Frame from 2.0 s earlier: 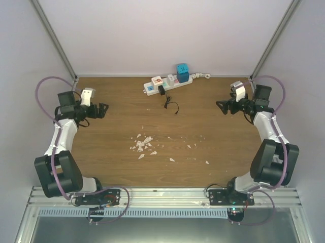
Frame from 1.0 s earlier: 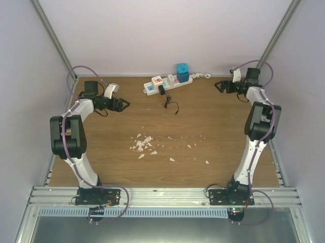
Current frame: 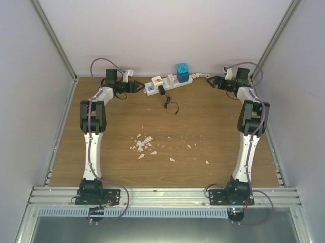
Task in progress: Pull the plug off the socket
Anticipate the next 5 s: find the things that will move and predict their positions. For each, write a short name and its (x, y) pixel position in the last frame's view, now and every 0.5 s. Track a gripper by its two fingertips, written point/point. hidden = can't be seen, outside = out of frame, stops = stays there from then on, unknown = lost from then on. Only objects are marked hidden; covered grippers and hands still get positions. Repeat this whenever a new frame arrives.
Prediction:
white power strip: (168, 85) (168, 85) (168, 85) (168, 85) (169, 85) (172, 88) (176, 90) (177, 93) (174, 105) (174, 122) (173, 135)
black adapter plug with cable: (164, 94) (164, 94) (164, 94) (164, 94) (165, 95) (174, 99) (178, 101) (179, 104) (175, 116) (170, 134) (166, 148)
white cube plug with orange print: (157, 83) (157, 83) (157, 83) (157, 83) (158, 84) (164, 89) (168, 91) (169, 95) (165, 107) (162, 122) (159, 135)
robot's left gripper: (140, 86)/(146, 86) (145, 83)/(151, 84) (154, 93)/(157, 94) (142, 79)/(150, 81) (146, 84)/(153, 86) (151, 95)/(159, 99) (156, 98)/(167, 106) (157, 101)/(167, 109) (153, 112)/(162, 121) (150, 126)/(156, 137) (148, 135)/(151, 149)
robot's right gripper: (207, 80)/(216, 82) (204, 81)/(212, 83) (203, 88)/(210, 91) (202, 90)/(209, 92) (202, 90)/(209, 93) (203, 89)/(210, 91) (202, 90)/(209, 92) (203, 89)/(210, 90) (205, 94)/(213, 92) (211, 101)/(219, 96) (210, 113)/(218, 104)

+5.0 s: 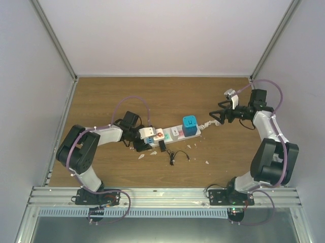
white power strip: (173, 136) (174, 135) (173, 127) (170, 119) (170, 119) (170, 119) (170, 119) (170, 119) (170, 119) (171, 120) (173, 121)
black adapter plug with cable: (166, 149) (163, 147) (160, 138) (157, 130) (157, 130) (157, 130) (157, 130) (157, 130) (157, 129) (156, 128) (156, 127)
white cube plug with orange print: (159, 136) (159, 132) (158, 123) (156, 115) (156, 114) (156, 114) (156, 114) (156, 114) (156, 114) (158, 113) (160, 111)
robot's left gripper: (148, 135)/(151, 149) (151, 129)/(151, 143) (151, 121)/(149, 133) (149, 109)/(147, 124) (132, 96)/(138, 113) (127, 98)/(138, 113) (122, 102)/(135, 116) (120, 103)/(134, 115) (119, 103)/(133, 115) (119, 104)/(133, 115) (135, 113)/(146, 123)
robot's right gripper: (210, 114)/(218, 104) (202, 121)/(209, 106) (195, 126)/(201, 111) (183, 122)/(188, 106) (173, 116)/(177, 99) (164, 121)/(166, 105) (158, 118)/(160, 103) (156, 118)/(158, 105) (154, 119)/(156, 109) (153, 116)/(157, 108) (155, 115)/(160, 107)

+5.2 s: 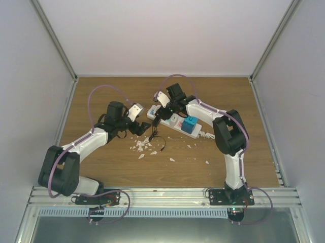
black adapter plug with cable: (155, 126) (155, 126) (155, 126) (155, 126) (154, 126) (152, 128) (151, 130) (150, 135) (145, 135) (127, 116) (107, 98)
robot's left gripper: (140, 115)/(151, 125) (150, 119)/(159, 129) (153, 115)/(160, 122) (154, 117)/(160, 122) (155, 118)/(159, 121) (153, 120)/(157, 123) (151, 123)/(155, 126) (150, 128)/(153, 131) (148, 133)/(151, 136) (126, 107)/(129, 109) (104, 90)/(108, 91)

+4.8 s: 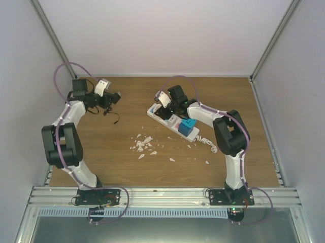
black adapter plug with cable: (114, 102) (102, 95) (98, 96) (98, 97) (98, 97) (98, 97) hidden hidden hidden (99, 97) (99, 97)
robot's left gripper: (113, 96)/(116, 98) (100, 89)/(103, 90) (95, 90)/(98, 90) (94, 93)/(99, 92) (88, 91)/(97, 90) (88, 91)/(99, 94) (112, 96)/(123, 106) (131, 98)/(138, 113) (153, 101)/(155, 116) (164, 101)/(159, 116) (164, 107)/(159, 120)
robot's right gripper: (156, 114)/(162, 107) (157, 114)/(162, 107) (157, 114)/(162, 107) (157, 114)/(162, 107) (156, 114)/(162, 107) (155, 115)/(161, 107) (156, 120)/(165, 108) (168, 126)/(176, 112) (179, 127)/(189, 114) (182, 125)/(192, 111) (182, 126)/(191, 112)

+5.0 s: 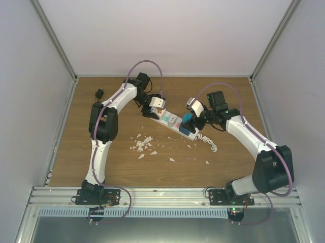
white power strip: (173, 123) (170, 124) (163, 137) (161, 142) (161, 142) (161, 142) (161, 142) (161, 143) stops
white cube plug with orange print: (159, 112) (156, 116) (148, 131) (146, 137) (145, 138) (145, 138) (145, 139) stops
robot's left gripper: (163, 107)/(159, 120) (159, 112)/(156, 122) (151, 127)/(148, 137) (147, 131)/(145, 144) (145, 132)/(144, 146) (146, 133)/(144, 146) (146, 133)/(145, 145) (146, 135)/(145, 146) stops
robot's right gripper: (182, 126)/(191, 112) (181, 127)/(190, 113) (177, 131)/(183, 115) (167, 140)/(168, 123) (161, 145)/(162, 129) (160, 147)/(160, 133) (161, 145)/(161, 136) (161, 146)/(161, 136) stops

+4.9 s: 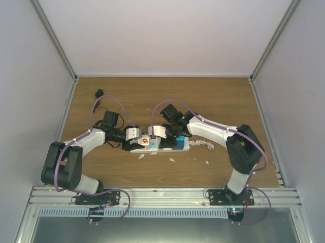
white cube plug with orange print: (144, 141) (140, 136) (122, 115) (110, 94) (109, 93) hidden hidden hidden (112, 97) stops
robot's left gripper: (144, 136)/(144, 147) (140, 132)/(141, 143) (120, 109)/(123, 120) (105, 87)/(110, 99) (109, 89)/(110, 100) (114, 94)/(111, 104) (113, 91)/(109, 103) (112, 82)/(113, 99) (112, 74)/(125, 91) (119, 85)/(132, 100) (144, 109)/(149, 127)
robot's right gripper: (160, 147)/(159, 138) (160, 147)/(159, 138) (160, 147)/(159, 138) (160, 147)/(159, 138) (160, 147)/(159, 138) (160, 147)/(159, 138) (160, 148)/(159, 138) (160, 147)/(159, 138) (159, 150)/(159, 137) (158, 146)/(157, 128) (177, 139)/(179, 120)

